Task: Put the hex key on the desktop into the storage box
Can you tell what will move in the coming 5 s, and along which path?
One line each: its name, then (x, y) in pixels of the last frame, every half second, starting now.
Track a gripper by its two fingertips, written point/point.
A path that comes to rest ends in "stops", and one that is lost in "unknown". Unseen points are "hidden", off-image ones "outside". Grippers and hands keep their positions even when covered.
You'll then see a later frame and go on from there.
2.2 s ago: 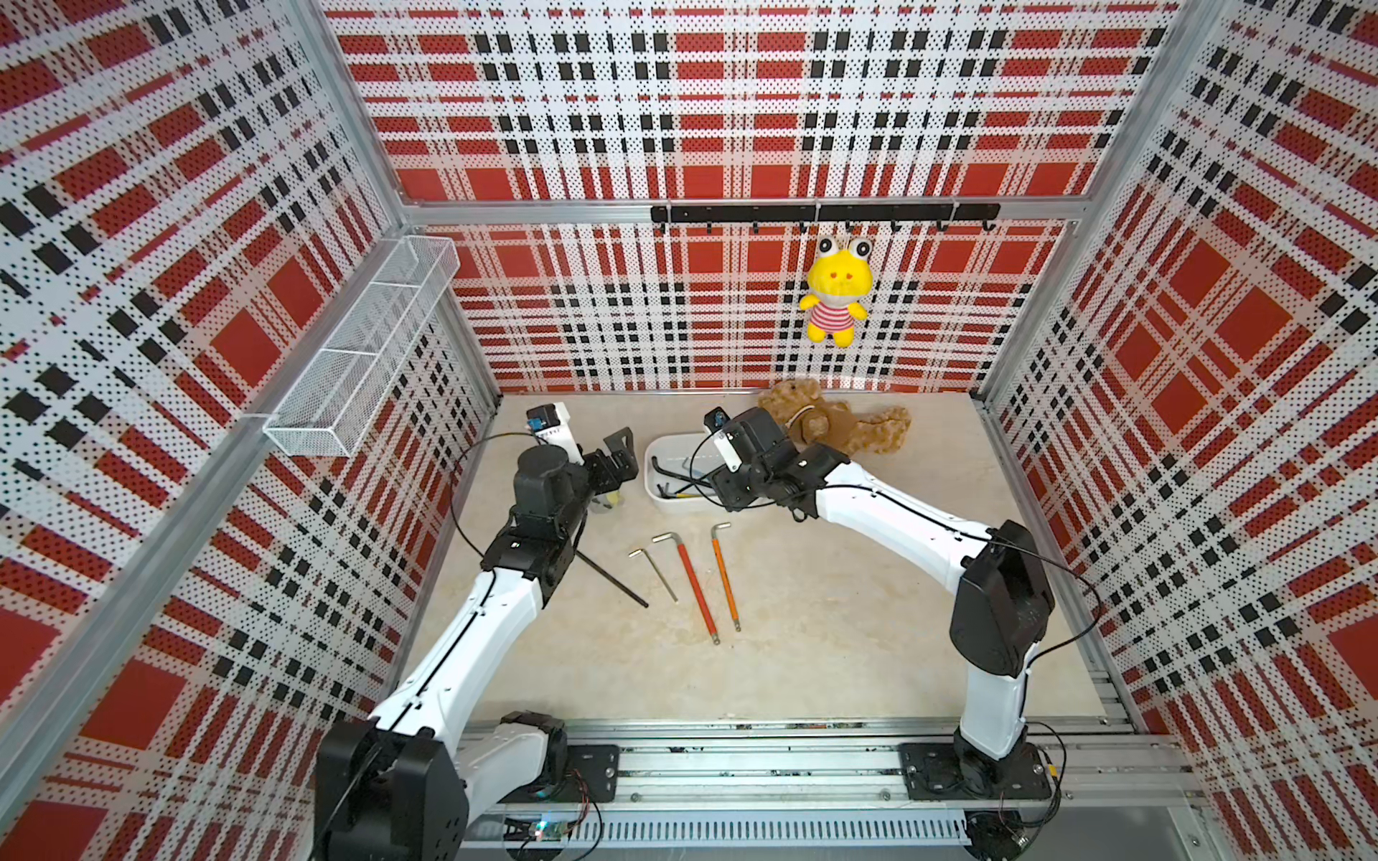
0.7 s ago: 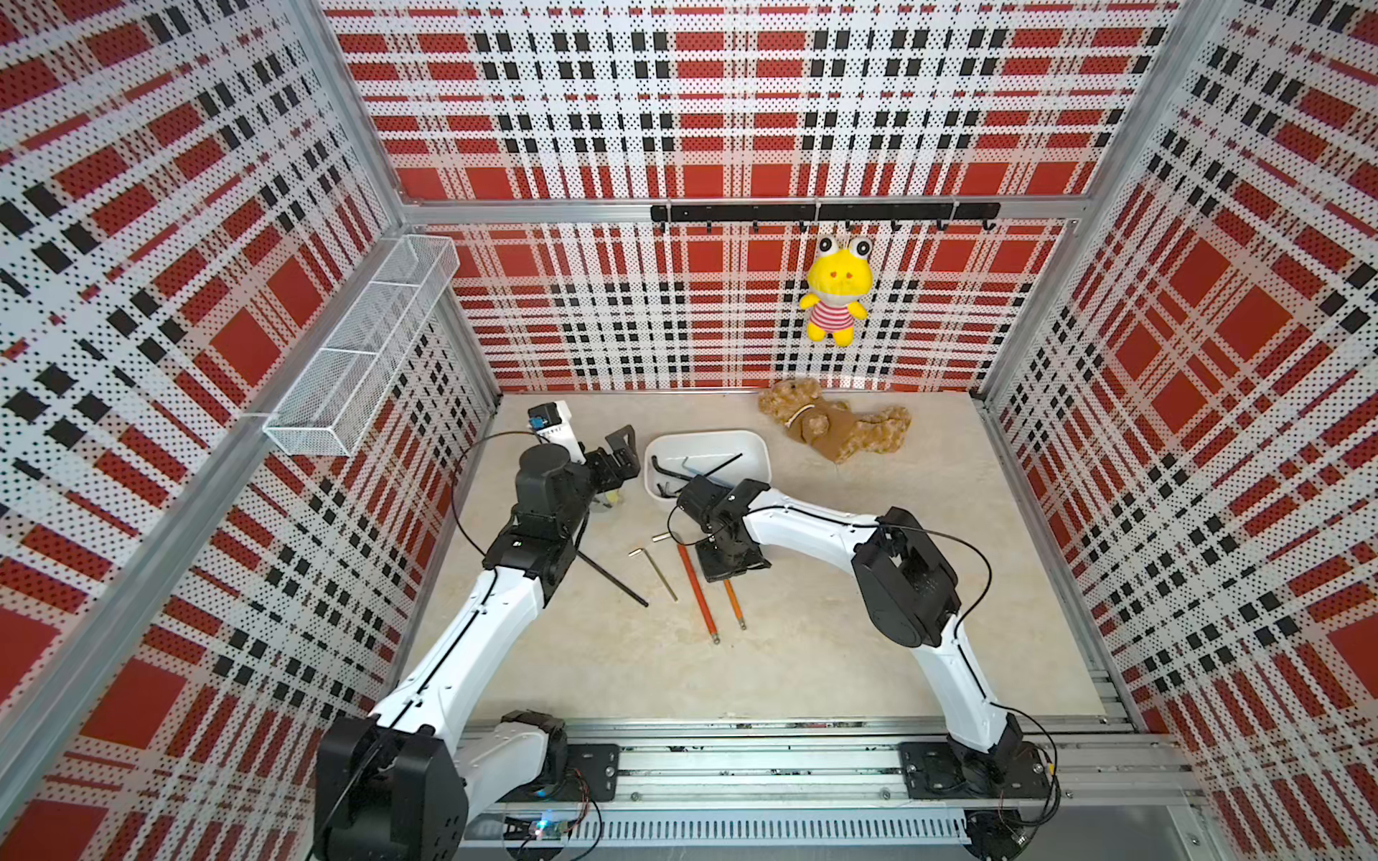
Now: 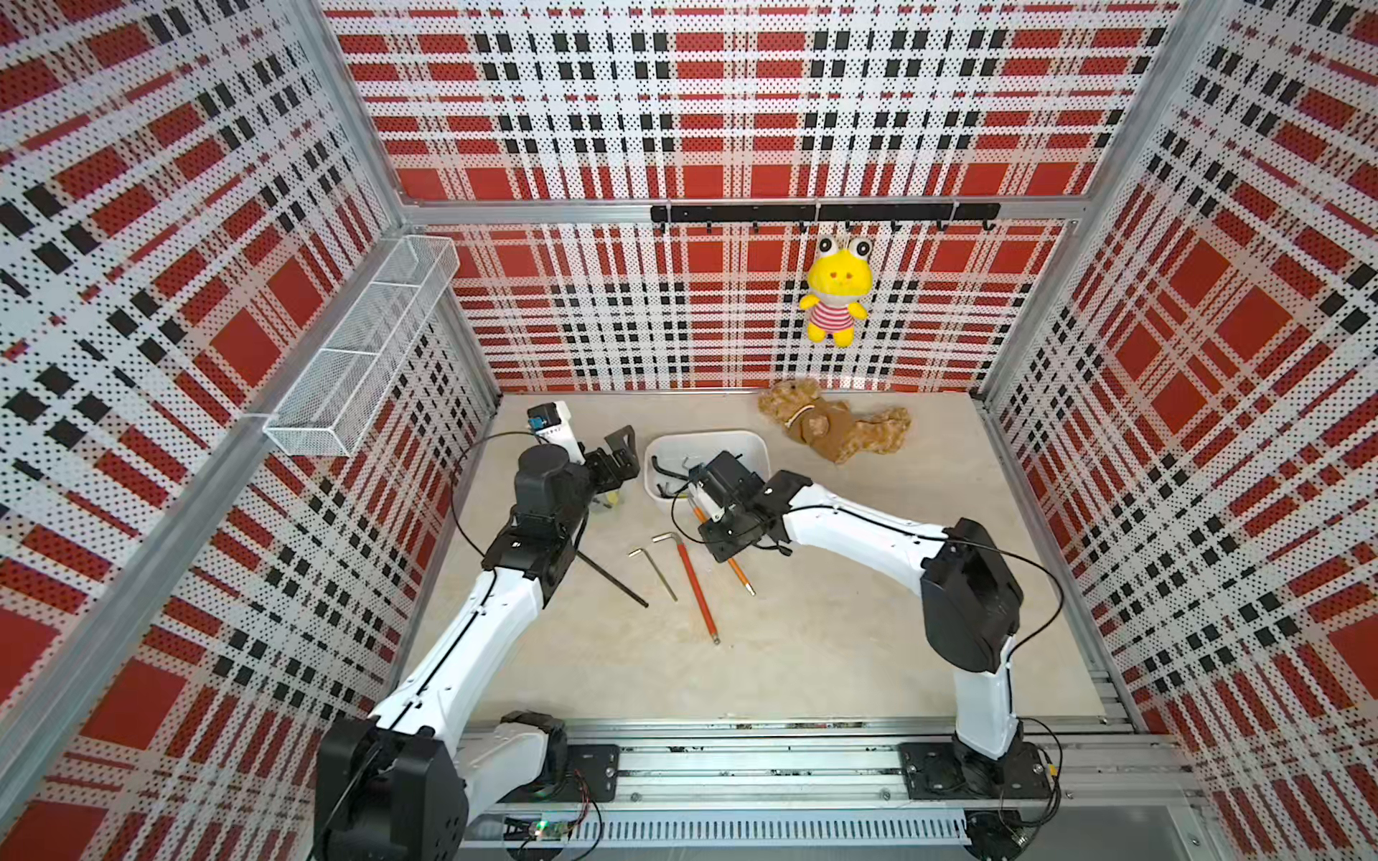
orange hex key: (721, 538) (678, 424) (692, 456) (698, 473) (701, 484) (702, 493) hidden hidden (702, 493) stops
red hex key: (695, 585) (695, 585) (695, 585) (695, 585) (695, 585) (695, 585) (695, 585) (695, 585) (700, 584) (722, 577) (727, 521)
robot's right gripper: (716, 539)/(721, 536) (676, 426)/(679, 421) (685, 466)/(686, 461) (698, 476)/(699, 471) (699, 475)/(705, 461) (709, 467)/(725, 457) (682, 556)/(704, 545) (686, 572)/(708, 563) (688, 576)/(698, 572) (707, 573)/(715, 569) (717, 523)/(723, 517)

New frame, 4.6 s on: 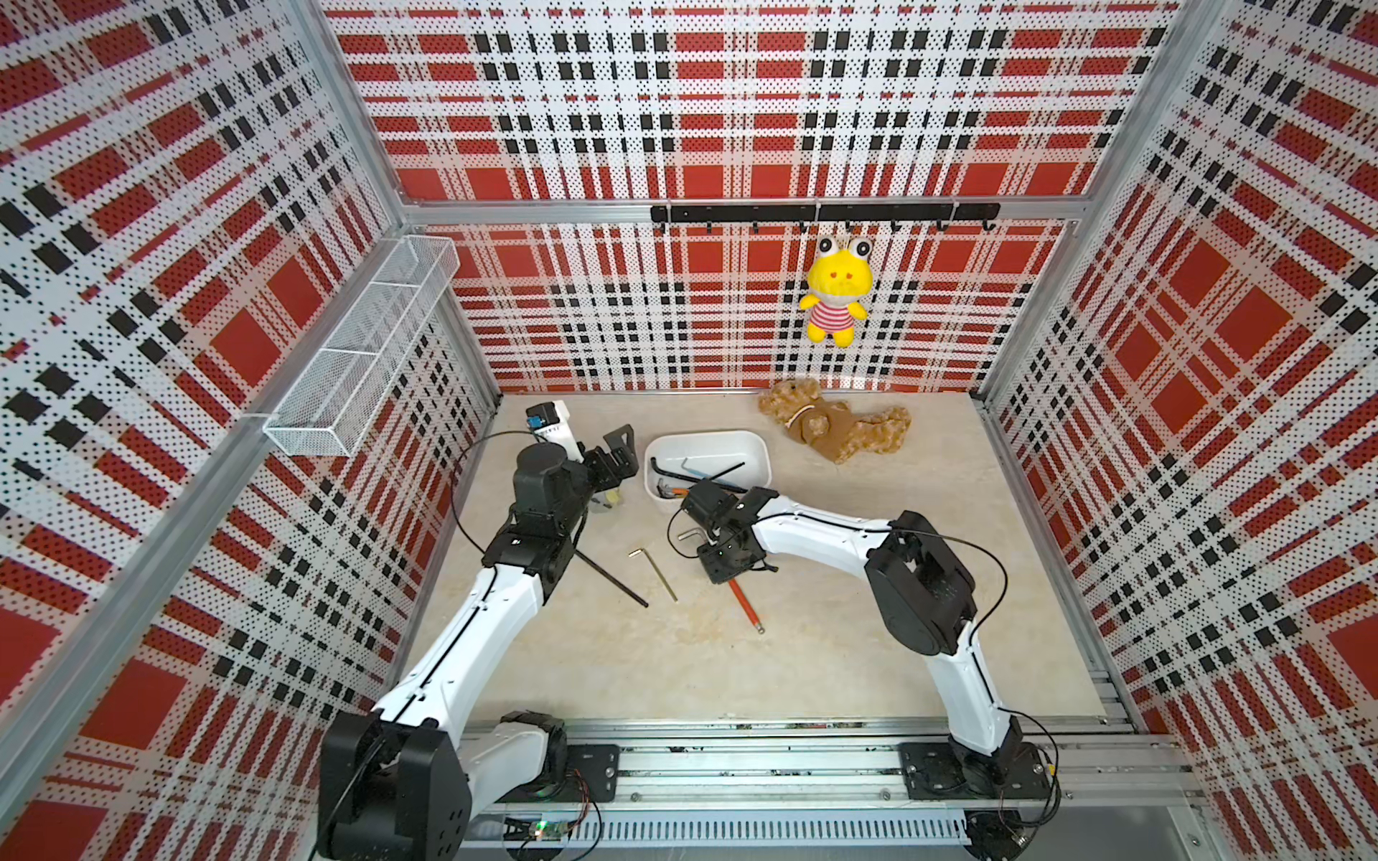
red hex key: (730, 575) (726, 502) (701, 453) (704, 462) (711, 472) stops
robot's left gripper: (583, 445)/(631, 429) (577, 442)/(626, 426) (560, 444)/(611, 428) stops
robot's right gripper: (720, 569)/(727, 566) (714, 496)/(720, 489) (696, 446)/(700, 438) (697, 459)/(701, 453) (706, 466)/(710, 460) (704, 475)/(714, 462) (699, 469)/(718, 451) (660, 526)/(683, 507) (656, 554)/(680, 538) (651, 574)/(672, 559) (655, 578)/(673, 564)

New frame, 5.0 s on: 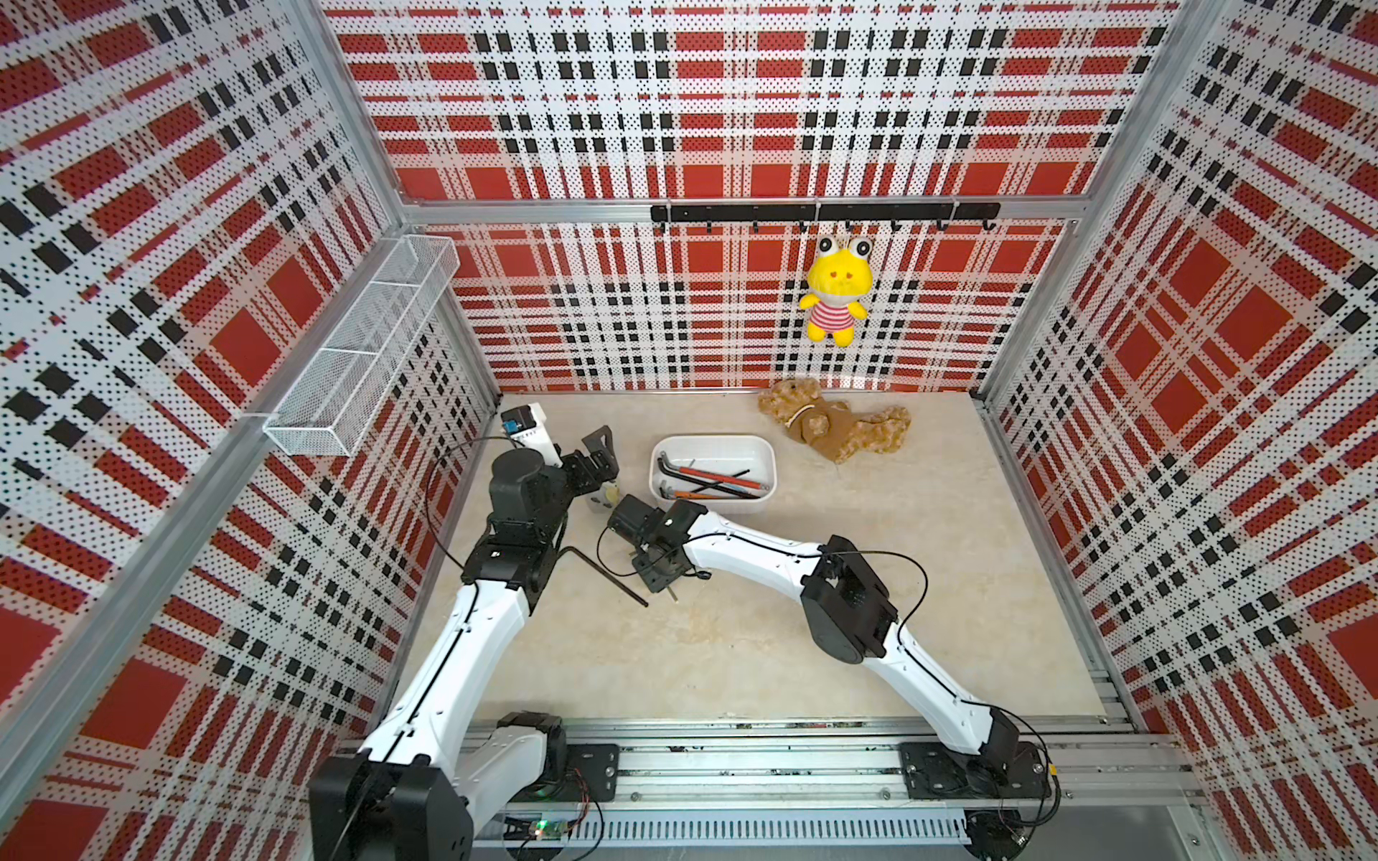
small silver hex key: (655, 570) (655, 575) (663, 579) (703, 530) (719, 471) (702, 484) hidden hidden hidden hidden hidden
robot's right gripper: (655, 577)/(674, 564) (658, 586)/(661, 583) (671, 583)/(675, 581) (714, 545)/(717, 542) (715, 464)/(717, 460) (707, 478)/(712, 469) (708, 499)/(726, 474) (634, 553)/(652, 530) (614, 583)/(628, 567) (613, 595)/(627, 582) (622, 599)/(634, 587)

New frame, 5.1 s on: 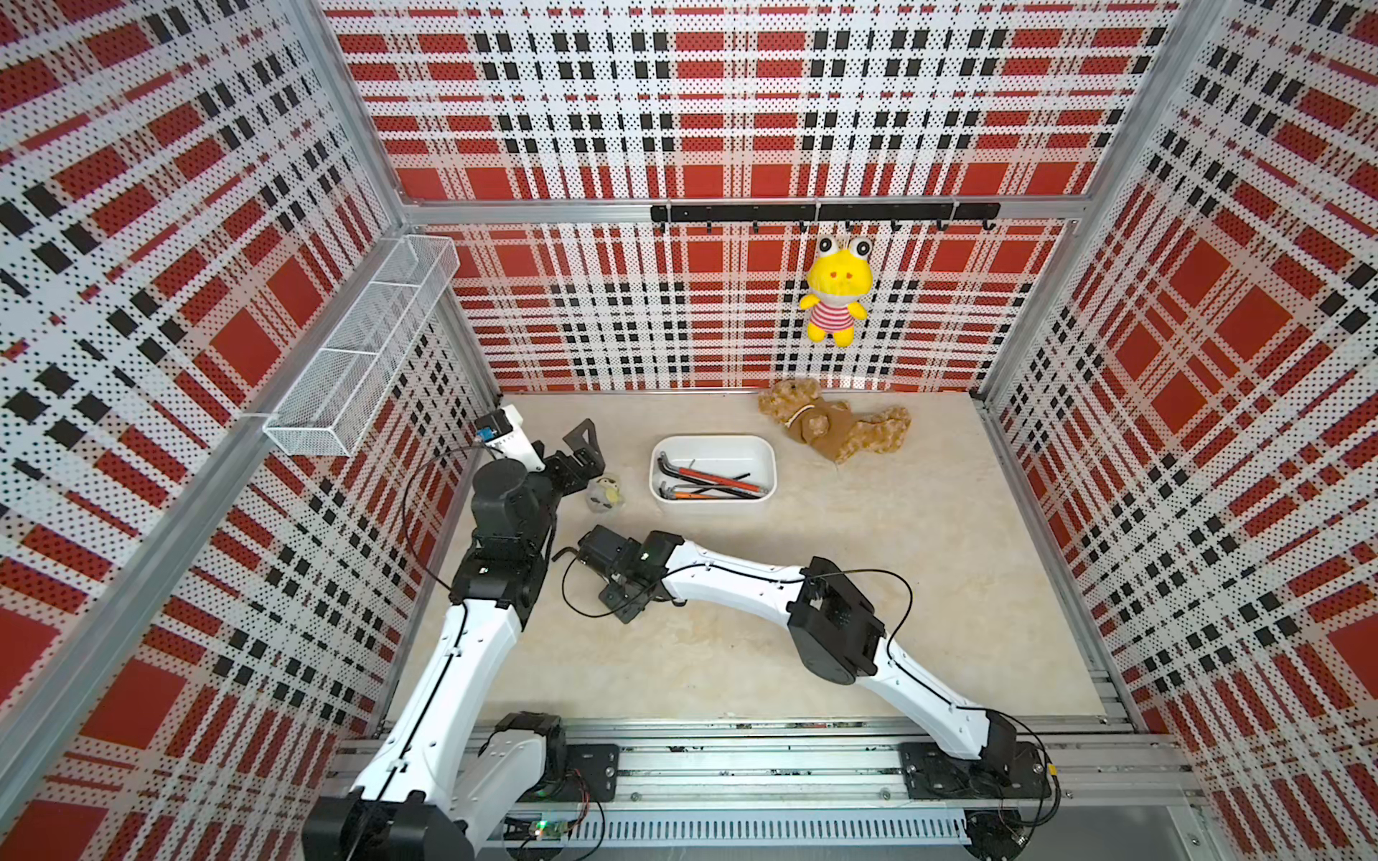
black hex key: (605, 573) (607, 581) (648, 562) (685, 490) (713, 476) (716, 476) (719, 476) (717, 476) (716, 469) (711, 460) (708, 480)
robot's right gripper: (623, 602)/(630, 594) (633, 604)/(636, 601) (677, 580)/(679, 576) (722, 484)/(725, 480) (741, 472)/(743, 469) (731, 471)/(746, 452) (725, 488)/(739, 472) (736, 488)/(739, 485) (735, 486)/(738, 482) (706, 460)/(708, 456) (712, 493)/(715, 488)

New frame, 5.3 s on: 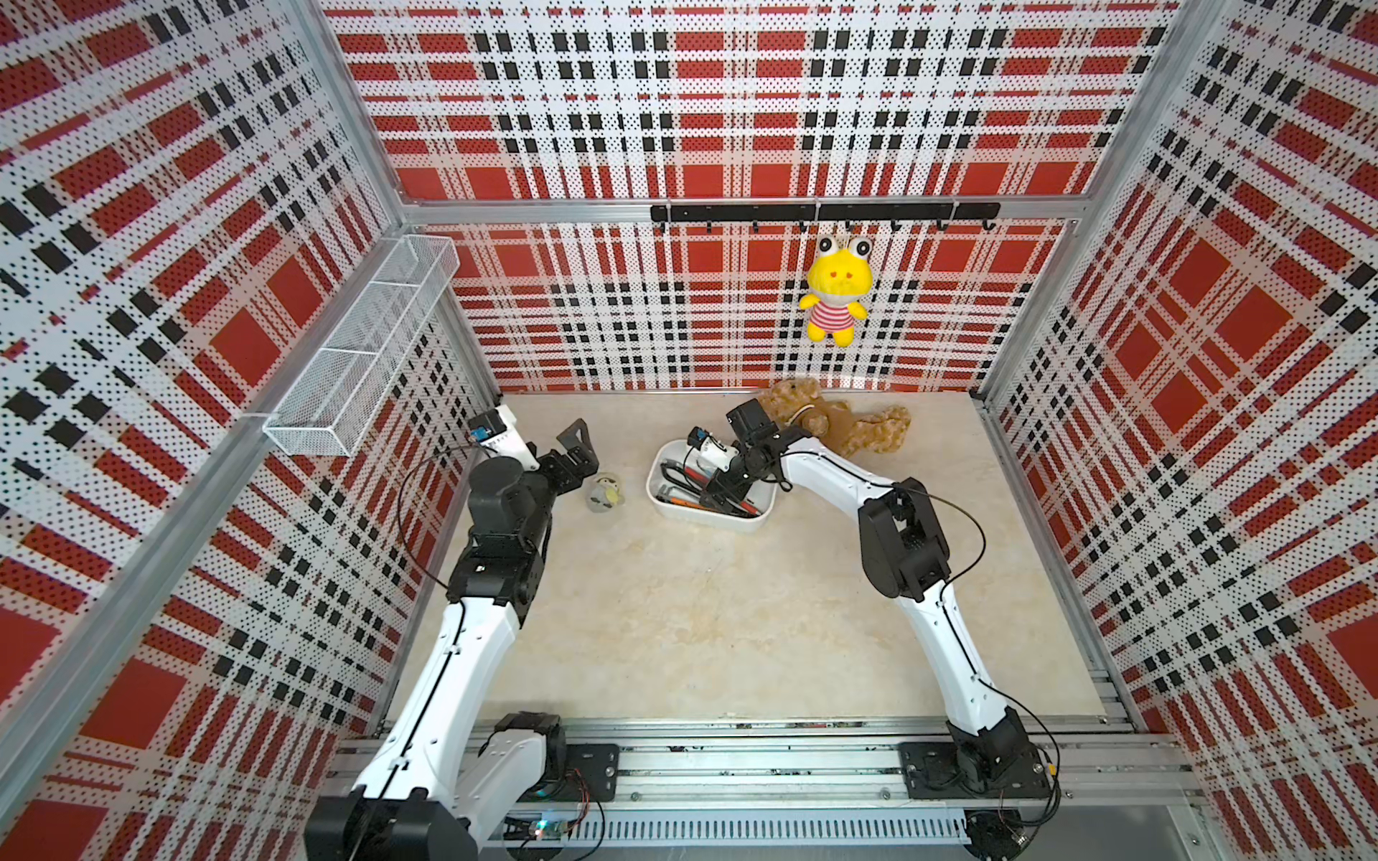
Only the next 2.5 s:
robot's left gripper: (532, 445)/(582, 423) (511, 469)/(565, 445) (505, 518)/(557, 496) (516, 524)/(570, 506) stops
robot's right gripper: (701, 503)/(723, 469) (737, 432)/(779, 397) (878, 501)/(933, 491) (895, 534)/(949, 533) (900, 502)/(954, 504) (900, 500)/(954, 503)

